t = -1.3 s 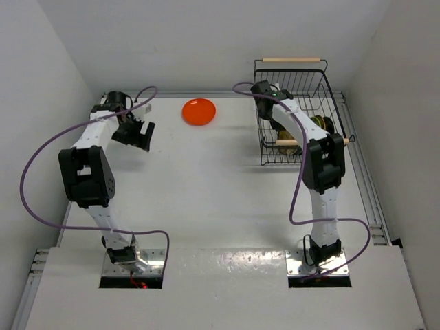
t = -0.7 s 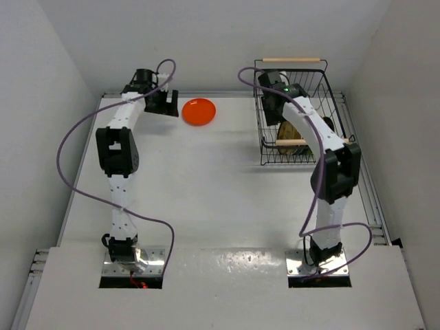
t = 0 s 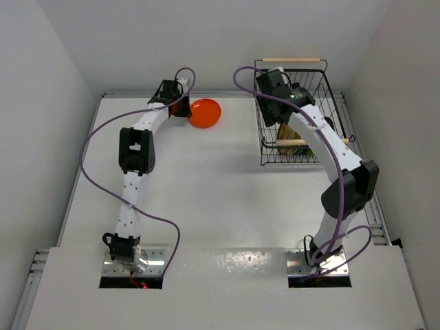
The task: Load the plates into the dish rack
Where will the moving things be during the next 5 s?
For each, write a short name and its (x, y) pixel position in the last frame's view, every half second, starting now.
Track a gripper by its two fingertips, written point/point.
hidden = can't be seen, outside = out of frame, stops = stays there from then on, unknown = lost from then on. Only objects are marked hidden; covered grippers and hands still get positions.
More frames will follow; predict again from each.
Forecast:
orange plate: (204, 113) (205, 125) (202, 136) (209, 137) (266, 95) (287, 111) (284, 127) (284, 129) (283, 129) (280, 130) (280, 134)
robot's left gripper: (190, 115)/(191, 115) (193, 121)/(193, 121) (195, 119)/(195, 119) (195, 118)/(199, 124) (161, 104)/(180, 114) (159, 112)/(178, 121) stops
robot's right gripper: (278, 119)/(300, 112) (255, 124)/(278, 114) (214, 129)/(227, 123) (217, 135)/(217, 135) (287, 87)/(288, 87) (295, 111)/(296, 111) (289, 121)/(290, 121) (289, 123)/(289, 123) (287, 112)/(288, 112) (285, 122)/(286, 122) (283, 128)/(286, 126)

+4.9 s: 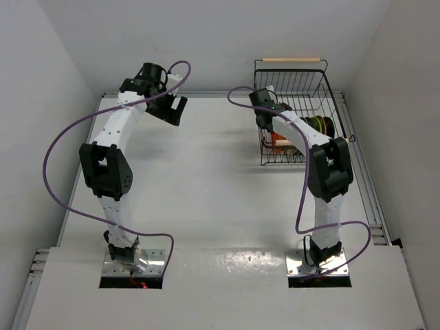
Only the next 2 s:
robot's left gripper: (159, 115)/(179, 124) (158, 114)/(178, 124) (158, 117)/(178, 127) (168, 136)/(186, 147) (170, 135)/(188, 145)
robot's right gripper: (283, 127)/(286, 126) (274, 121)/(296, 114) (302, 153)/(329, 160) (295, 198)/(318, 211) (294, 200)/(317, 213)

